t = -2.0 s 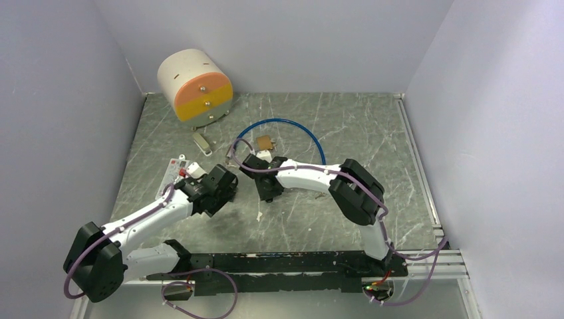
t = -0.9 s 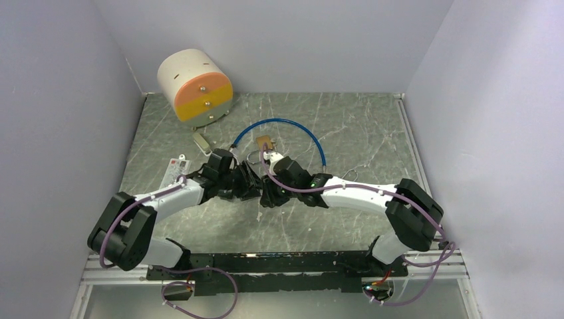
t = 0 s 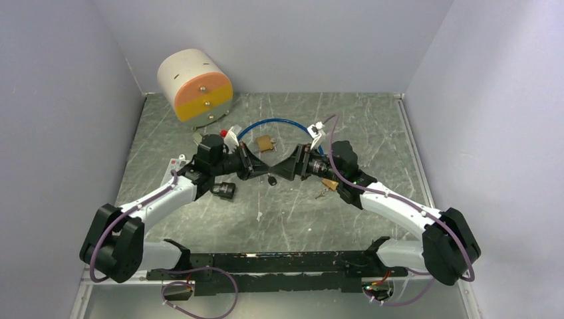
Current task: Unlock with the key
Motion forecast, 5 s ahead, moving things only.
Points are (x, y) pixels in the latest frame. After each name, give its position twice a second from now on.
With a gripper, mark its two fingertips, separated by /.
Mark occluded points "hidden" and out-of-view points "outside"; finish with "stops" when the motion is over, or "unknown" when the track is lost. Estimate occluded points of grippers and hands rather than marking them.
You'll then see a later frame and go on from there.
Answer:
black padlock: (223, 189) (223, 189) (223, 189) (223, 189) (223, 189) (223, 190) (225, 190) (233, 184) (244, 176) (251, 171) (251, 171)
key with black head: (271, 179) (273, 162) (270, 160) (272, 161) (278, 169) (282, 175) (280, 176) (278, 177) (275, 177) (270, 183) (269, 184)
robot's left gripper: (272, 169)/(272, 169) (274, 149)/(274, 149) (271, 146)/(271, 146) (261, 158)/(268, 146) (217, 192)/(236, 175) (215, 200)/(233, 184) (218, 196)/(229, 186) (235, 183)/(245, 174) (252, 173)/(258, 161) stops
robot's right gripper: (269, 169)/(279, 167) (272, 157)/(273, 157) (268, 158)/(269, 158) (271, 162)/(271, 162) (282, 173)/(283, 173) (283, 177)/(283, 177) (282, 177)/(282, 177) (282, 175)/(283, 175) (284, 172)/(284, 172) (272, 186)/(272, 185) (270, 185)/(270, 185)

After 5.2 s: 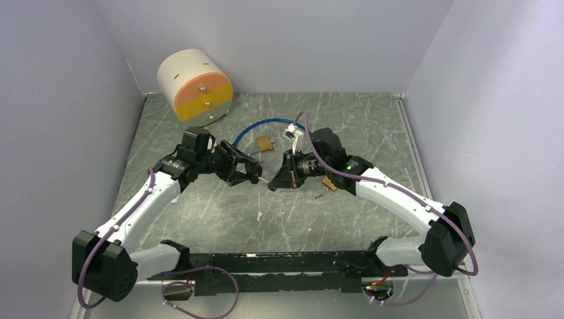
key with black head: (269, 184) (267, 182) (266, 181) (263, 177) (259, 174) (256, 172) (258, 168) (258, 168) stops
robot's left gripper: (252, 175)/(257, 162) (252, 175)/(257, 162) (252, 174)/(257, 161) (249, 174)/(254, 161) (247, 174)/(253, 161) (244, 173)/(249, 160) (248, 163)/(253, 152) (246, 163)/(251, 152) (247, 163)/(252, 151) (248, 164)/(253, 152) (243, 165)/(252, 146)
robot's right gripper: (270, 185)/(270, 184) (269, 182)/(269, 182) (268, 181)/(268, 181) (266, 179)/(266, 179) (261, 176)/(261, 176) (253, 173)/(254, 173) (259, 168)/(259, 168) (258, 163)/(267, 165) (256, 163)/(267, 161) (245, 164)/(256, 162) (255, 162)/(259, 162)

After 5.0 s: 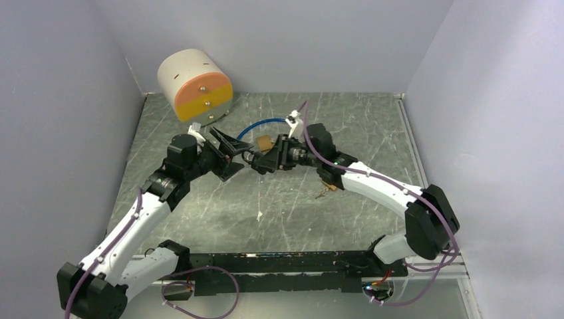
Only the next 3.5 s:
black padlock: (255, 160) (260, 160) (261, 156) (274, 152) (273, 179) (266, 188) stops
key with black head: (263, 170) (254, 152) (254, 143) (269, 142) (271, 175) (276, 196) stops
robot's left gripper: (243, 164)/(251, 145) (253, 161)/(257, 152) (260, 153)/(262, 144) (244, 178)/(251, 171) (221, 176)/(237, 166) (200, 180)/(222, 171) (182, 181)/(207, 173) (139, 183)/(169, 176)
robot's right gripper: (258, 162)/(262, 162) (263, 158)/(265, 160) (260, 152)/(260, 156) (275, 146)/(276, 150) (269, 183)/(273, 187) (262, 189)/(273, 195) (299, 163)/(322, 171) (388, 158)/(413, 176)

